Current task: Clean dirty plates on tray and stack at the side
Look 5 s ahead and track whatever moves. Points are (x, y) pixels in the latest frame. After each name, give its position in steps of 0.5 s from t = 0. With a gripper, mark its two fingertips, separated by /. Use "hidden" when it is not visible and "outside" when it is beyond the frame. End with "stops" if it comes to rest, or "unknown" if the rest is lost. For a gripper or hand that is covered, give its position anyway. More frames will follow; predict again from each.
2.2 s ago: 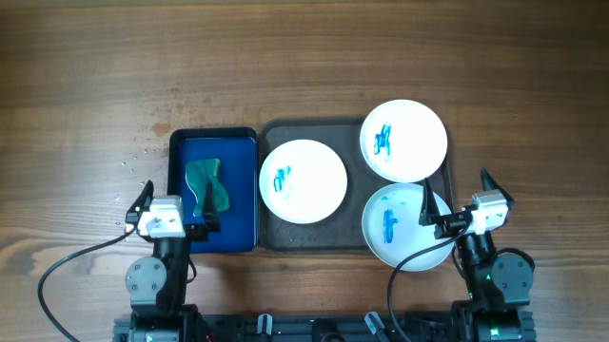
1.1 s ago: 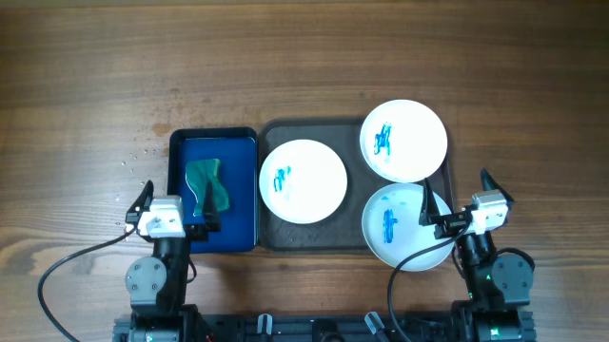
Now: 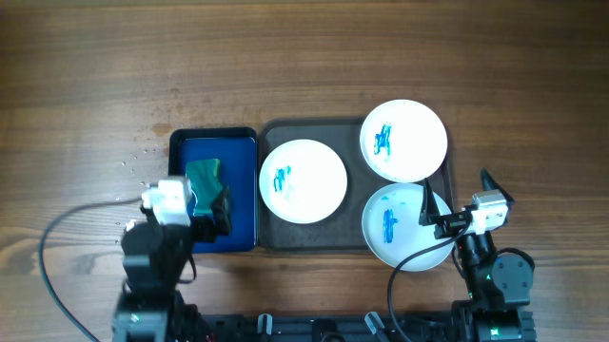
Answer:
robot's left gripper: (177, 185)/(224, 187) (174, 164)/(223, 157) (184, 175)/(230, 164) (184, 173)/(230, 162) (184, 172)/(231, 161) (184, 171)/(230, 161) (188, 187)/(222, 175) (192, 192)/(215, 181) (191, 188)/(215, 177) (196, 196)/(225, 182) (193, 197)/(230, 180)
robot's right gripper: (427, 179)/(480, 170) (426, 179)/(479, 170) (426, 179)/(479, 170) (395, 200)/(433, 172) (362, 120)/(388, 123) (316, 154)/(354, 137) (314, 149)/(354, 137) (320, 170)/(359, 160) stops

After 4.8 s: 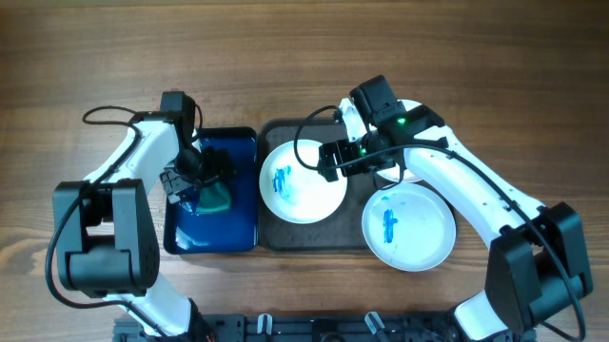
green sponge: (210, 188) (211, 189) (212, 190) (212, 191) (213, 187) (216, 179) (212, 177) (197, 171) (202, 183) (203, 191) (202, 192)
robot's left gripper: (192, 198)/(231, 180) (200, 195)/(224, 184) (206, 195)/(230, 185) (210, 190)/(210, 190) (212, 175)/(212, 175) (211, 176)/(211, 176) (211, 176)/(211, 176) (181, 160)/(181, 160) (178, 152)/(178, 152) (192, 189)/(214, 176) (192, 187)/(210, 177)
robot's right gripper: (320, 170)/(359, 161) (319, 169)/(359, 160) (319, 169)/(358, 159) (319, 170)/(359, 160) (325, 173)/(366, 168) (335, 181)/(357, 183) (338, 179)/(338, 179) (338, 179)/(338, 179) (338, 179)/(338, 179) (333, 179)/(338, 180) (332, 178)/(339, 180)

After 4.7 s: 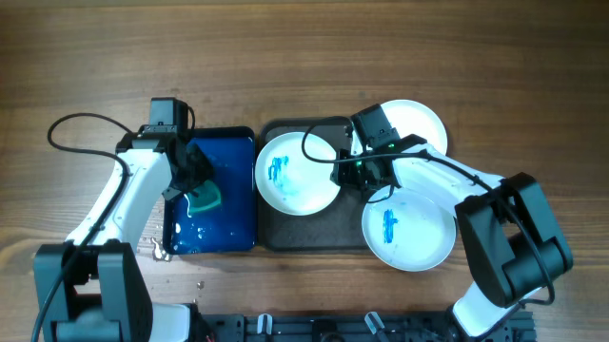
green sponge: (202, 192) (202, 191) (203, 191) (202, 176) (202, 158) (225, 156) (277, 174) (304, 182) (293, 179) (324, 187) (302, 165)
white plate: (298, 174) (298, 174) (298, 174) (298, 174) (297, 174) (300, 175) (309, 177) (315, 177) stops
robot's left gripper: (184, 187)/(203, 174) (196, 186)/(206, 180) (199, 185)/(199, 185) (208, 162)/(208, 162) (202, 152)/(202, 152) (226, 164)/(226, 164) (273, 163)/(273, 163) (330, 181)/(330, 181) (278, 177)/(278, 177) (335, 183)/(335, 183) (288, 162)/(288, 162)
robot's right gripper: (333, 179)/(339, 180) (332, 178)/(338, 180) (332, 179)/(338, 180) (332, 179)/(338, 180) (332, 179)/(338, 180) (336, 182)/(336, 182) (354, 182)/(355, 182) stops

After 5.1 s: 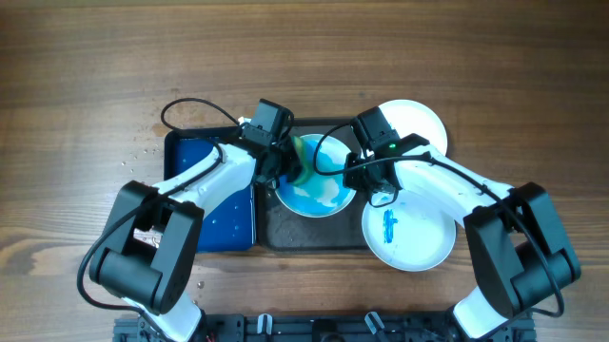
green sponge: (298, 161) (325, 192) (310, 177) (277, 181) (244, 185) (232, 182) (241, 174) (226, 172) (207, 172) (193, 172) (165, 173)
white plate: (315, 176) (319, 180) (317, 176) (316, 176) (316, 177) (316, 177) (316, 177) (316, 178) (319, 174) (310, 169) (276, 168)
robot's left gripper: (286, 163)/(286, 163) (325, 195)/(325, 195) (306, 176)/(306, 176) (284, 180)/(284, 180) (242, 180)/(242, 180) (223, 168)/(223, 168) (248, 164)/(248, 164) (236, 172)/(236, 172) (193, 159)/(193, 159) (195, 160)/(195, 159) (183, 155)/(183, 155)
robot's right gripper: (357, 182)/(357, 182) (358, 183)/(359, 183) (358, 182)/(358, 182) (357, 182)/(358, 182) (357, 183)/(357, 183) (357, 183)/(357, 183) (357, 184)/(357, 184) (357, 184)/(357, 184) (363, 174)/(363, 173) (361, 153)/(361, 153) (344, 143)/(344, 143)

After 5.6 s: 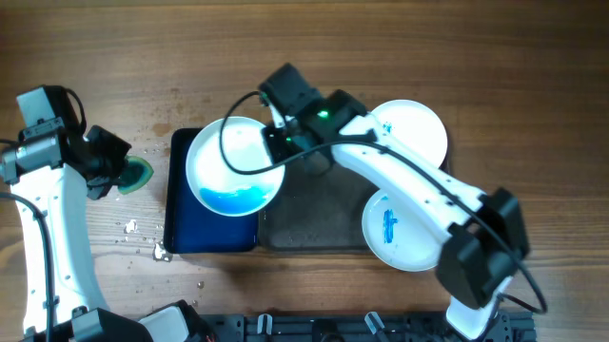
green sponge: (132, 174) (126, 177) (121, 179) stops
white plate: (236, 166) (224, 153) (211, 140) (201, 131) (201, 130) (200, 124) (200, 121) (197, 113) (199, 96) (200, 87) (197, 84)
robot's left gripper: (119, 165)/(119, 165) (104, 173)/(104, 173) stops
robot's right gripper: (277, 145)/(278, 145) (251, 130)/(251, 130) (220, 108)/(220, 107) (200, 107)/(200, 107) (199, 107)/(199, 106) (198, 101)/(198, 101) (199, 98)/(199, 98) (203, 93)/(204, 93) (226, 89)/(226, 89) stops

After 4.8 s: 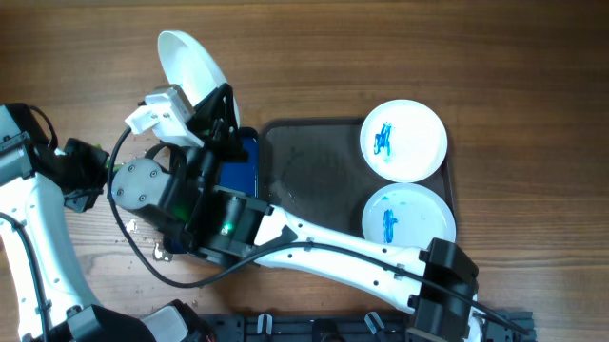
green sponge: (116, 180) (116, 180) (116, 180) (116, 180) (118, 180) (145, 168) (173, 155) (185, 159) (215, 180) stops
white plate: (199, 85) (194, 87) (189, 106) (201, 118) (210, 154) (361, 135) (510, 113) (508, 140) stops
robot's left gripper: (106, 175)/(106, 175) (106, 175)/(106, 175) (106, 175)/(106, 175) (106, 175)/(106, 175) (106, 175)/(106, 175) (117, 167)/(117, 167) (168, 147)/(168, 147) (173, 150)/(173, 150) (199, 180)/(220, 169) stops
robot's right gripper: (226, 86)/(226, 86) (225, 84)/(226, 84) (191, 89)/(191, 89) (183, 94)/(183, 94) (212, 119)/(212, 119) (399, 63)/(399, 63) (555, 153)/(556, 153) (516, 134)/(536, 162) (457, 95)/(493, 117) (445, 147)/(462, 157) (422, 144)/(433, 150)

